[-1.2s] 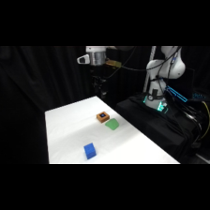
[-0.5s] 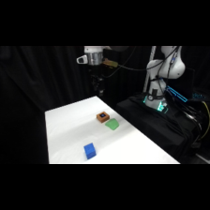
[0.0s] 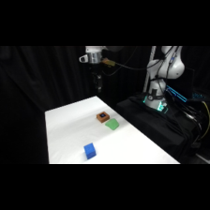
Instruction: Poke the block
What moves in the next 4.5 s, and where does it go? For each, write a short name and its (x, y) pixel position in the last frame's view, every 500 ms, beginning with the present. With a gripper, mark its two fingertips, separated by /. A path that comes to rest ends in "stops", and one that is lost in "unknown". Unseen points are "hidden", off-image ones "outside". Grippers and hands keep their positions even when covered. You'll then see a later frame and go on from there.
black robot gripper: (99, 92)/(97, 90) (100, 94)/(99, 93) (100, 99)/(99, 98) (100, 106)/(99, 105) (99, 111)/(99, 110) (100, 114)/(99, 113) (100, 113)/(99, 112) (102, 107)/(101, 107) (103, 98)/(102, 98) (104, 93)/(103, 92)

